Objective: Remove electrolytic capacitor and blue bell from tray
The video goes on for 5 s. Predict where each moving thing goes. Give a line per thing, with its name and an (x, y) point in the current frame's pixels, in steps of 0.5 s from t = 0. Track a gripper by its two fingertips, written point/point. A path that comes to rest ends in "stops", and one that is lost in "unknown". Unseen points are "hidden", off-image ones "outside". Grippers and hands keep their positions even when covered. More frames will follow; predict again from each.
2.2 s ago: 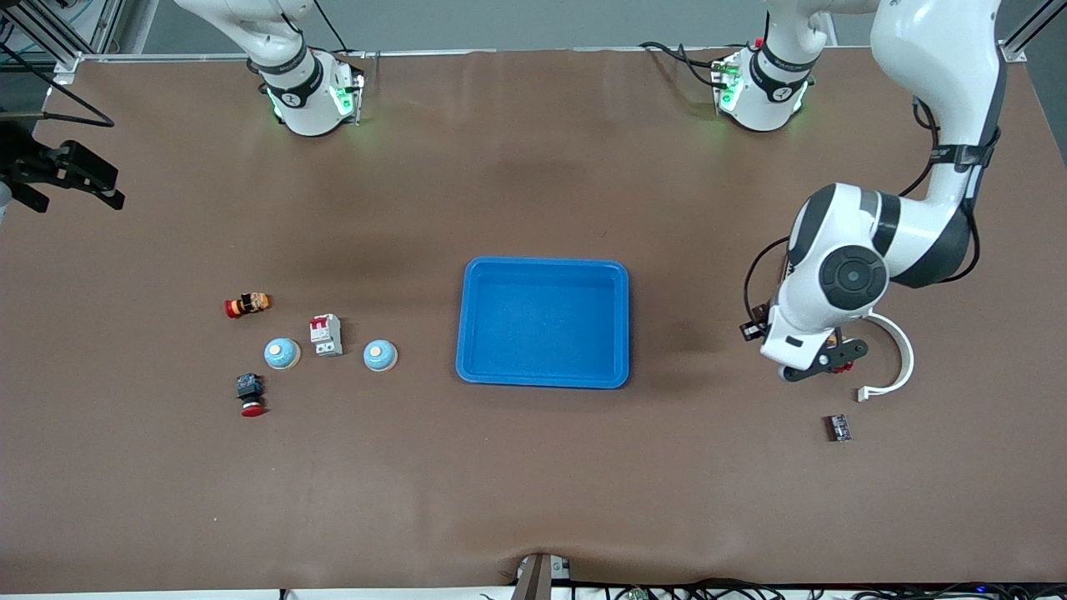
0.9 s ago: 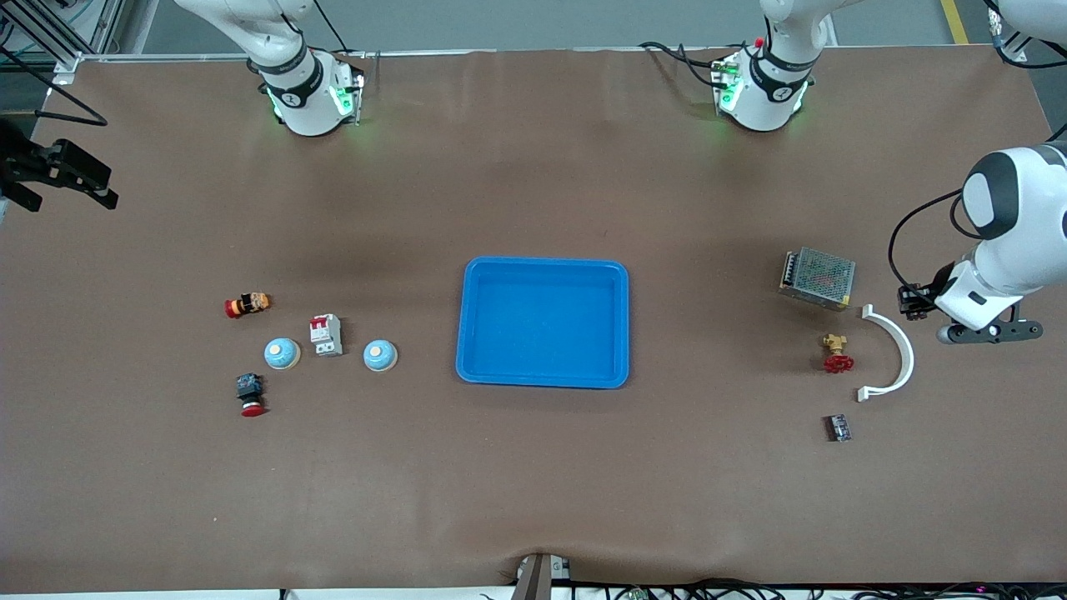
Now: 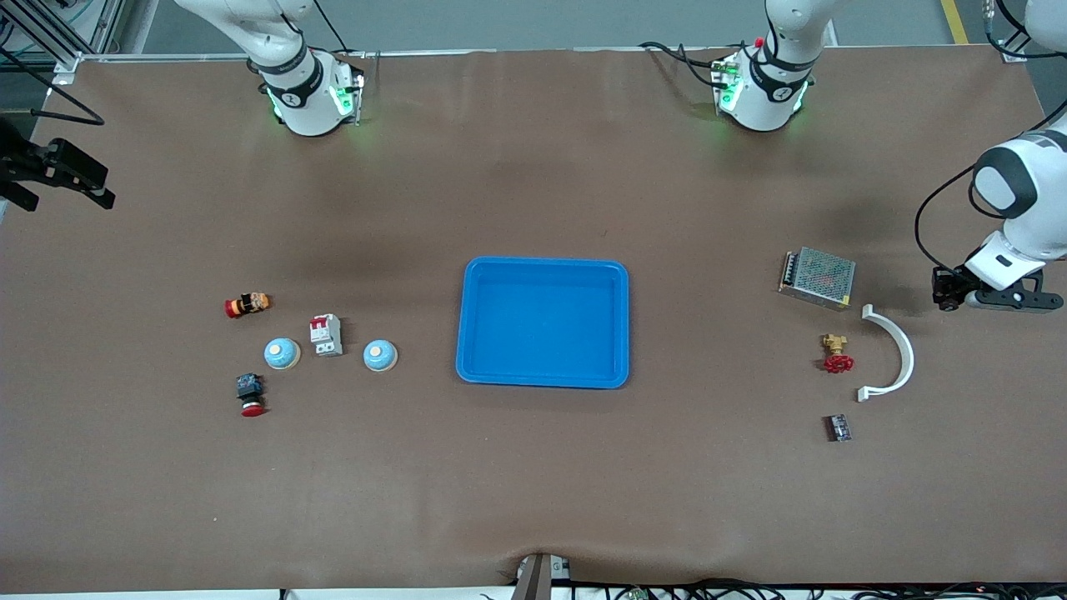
robot's left gripper: (939, 299)/(957, 301) (927, 312)/(944, 313) (927, 312)/(944, 313) (927, 312)/(945, 314) (919, 311)/(956, 315) (923, 310)/(970, 314) (937, 308)/(985, 312) (903, 329)/(947, 325) (858, 355)/(901, 345) (798, 370)/(843, 361) (766, 382)/(811, 368)

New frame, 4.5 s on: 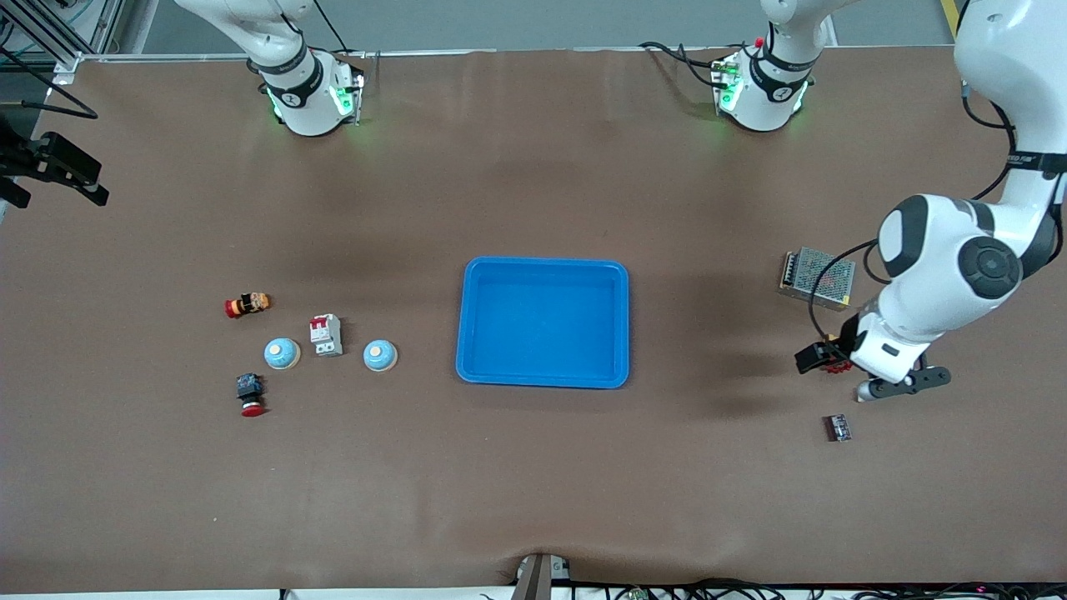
robot's left gripper: (804, 369)/(849, 359) (765, 383)/(810, 369) (791, 376)/(842, 359) (881, 332)/(944, 321) (900, 274)/(968, 268) (917, 229)/(990, 227) (916, 215)/(988, 215) (923, 202)/(997, 203) (930, 204)/(1007, 208) (940, 208)/(1018, 213) (939, 211)/(1017, 216)

